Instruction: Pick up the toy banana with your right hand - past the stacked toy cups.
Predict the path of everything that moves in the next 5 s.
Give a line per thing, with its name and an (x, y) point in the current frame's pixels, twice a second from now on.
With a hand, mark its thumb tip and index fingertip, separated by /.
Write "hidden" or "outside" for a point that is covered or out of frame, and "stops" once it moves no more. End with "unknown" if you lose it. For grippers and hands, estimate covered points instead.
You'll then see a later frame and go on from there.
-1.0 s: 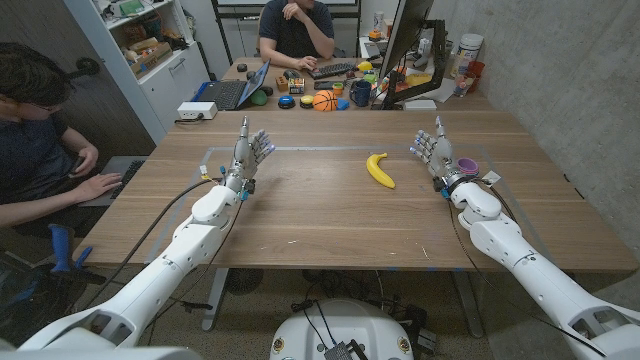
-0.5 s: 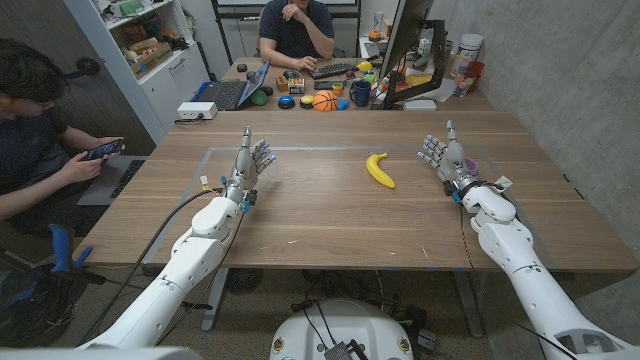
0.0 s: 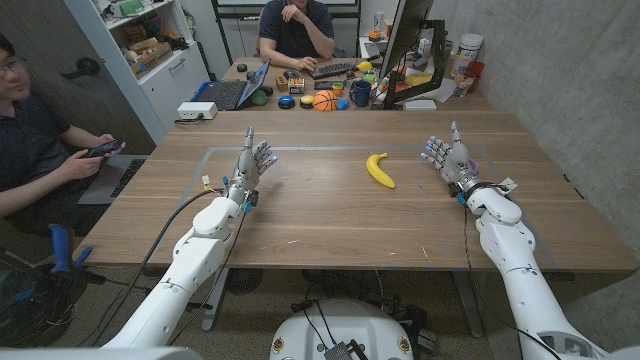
right robot hand: (454, 122)/(432, 138) (457, 122)/(434, 138) (457, 123)/(435, 138) (447, 122)/(432, 135) (427, 126)/(425, 132) (406, 131)/(413, 133) (389, 139)/(402, 135) (374, 150)/(389, 142) (362, 161)/(378, 149) (358, 167)/(373, 153) (366, 164)/(380, 156)

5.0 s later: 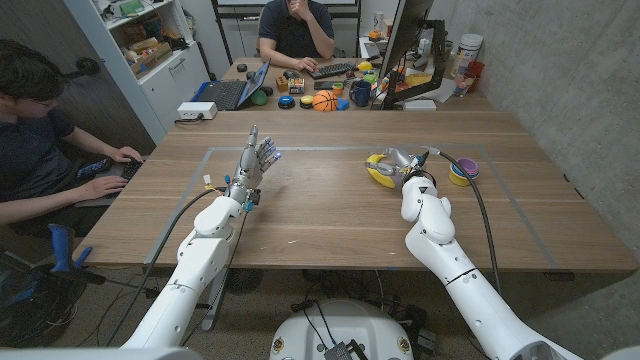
yellow toy banana: (378, 172) (378, 171) (379, 171) (379, 170) (377, 170) (378, 165) (378, 151) (379, 134) (381, 119) (385, 106) (386, 99)
right robot hand: (366, 164)/(380, 156) (369, 169)/(382, 159) (371, 174)/(384, 162) (373, 178)/(384, 165) (371, 177)/(381, 164) (373, 171)/(383, 162) (374, 159)/(385, 151) (376, 144)/(386, 135) (379, 130)/(390, 121) (383, 119)/(394, 108) (384, 112)/(395, 101)

